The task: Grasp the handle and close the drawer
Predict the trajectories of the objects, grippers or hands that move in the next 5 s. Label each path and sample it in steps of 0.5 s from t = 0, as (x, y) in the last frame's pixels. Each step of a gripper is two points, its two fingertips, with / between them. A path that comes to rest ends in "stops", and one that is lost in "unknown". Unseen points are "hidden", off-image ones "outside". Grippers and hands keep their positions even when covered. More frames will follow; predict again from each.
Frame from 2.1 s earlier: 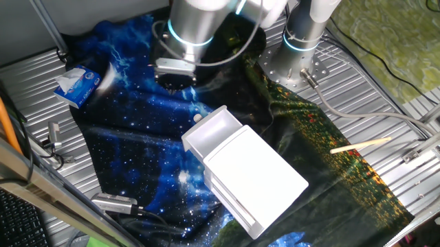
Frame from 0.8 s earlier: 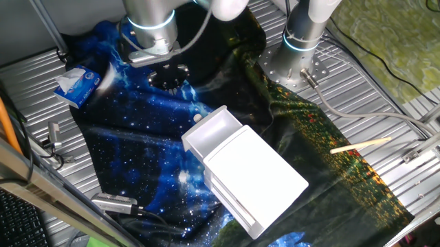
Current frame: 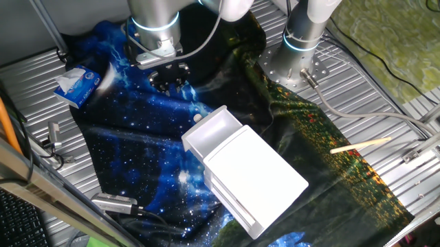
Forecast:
gripper: (175, 92)/(170, 94) (176, 91)/(170, 93) (175, 91)/(170, 94) (175, 92)/(170, 94) (175, 91)/(170, 94) (175, 91)/(170, 94) (175, 91)/(170, 94) (175, 91)/(170, 94) (175, 91)/(170, 94) (178, 93)/(167, 100) (186, 99)/(171, 108)

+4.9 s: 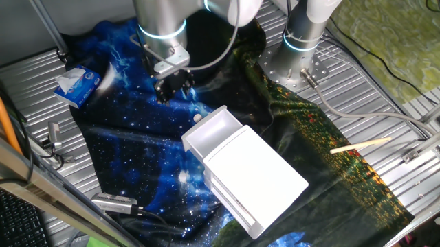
gripper: (186, 97)/(170, 106) (191, 105)/(175, 114) (198, 110)/(182, 120) (199, 111)/(184, 121) (201, 112)/(187, 122) (204, 113)/(190, 124) (205, 116)/(191, 126) (205, 118)/(195, 125) (205, 118)/(197, 124) (204, 120)/(198, 125) (205, 123)/(199, 128)

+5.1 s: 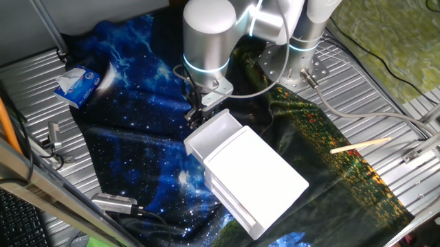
light grey drawer with knob: (228, 152) (231, 155) (232, 159) stops
gripper: (205, 124)/(199, 128) (207, 127)/(201, 131) (210, 132)/(204, 136) stops

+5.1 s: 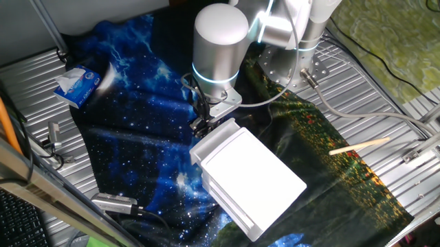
light grey drawer with knob: (232, 162) (235, 163) (239, 165) (240, 166) (242, 168) (244, 170) (245, 172) (247, 174) (247, 176) stops
gripper: (210, 132)/(204, 137) (211, 133)/(204, 137) (216, 136)/(209, 140) (217, 137)/(211, 141) (219, 138)/(213, 142) (221, 139)/(214, 144) (222, 143)/(216, 147) (224, 144)/(217, 148) stops

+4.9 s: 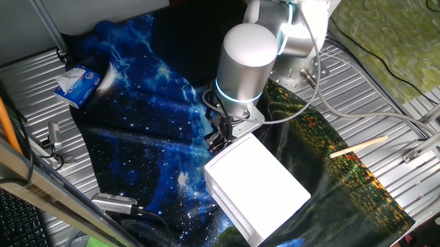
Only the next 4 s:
gripper: (225, 147)/(218, 151) (226, 146)/(217, 152) (229, 143)/(214, 154) (226, 141)/(211, 151) (217, 134)/(203, 144) (206, 129)/(194, 136) (191, 132)/(190, 132) (186, 130)/(186, 130) (186, 129)/(186, 129)

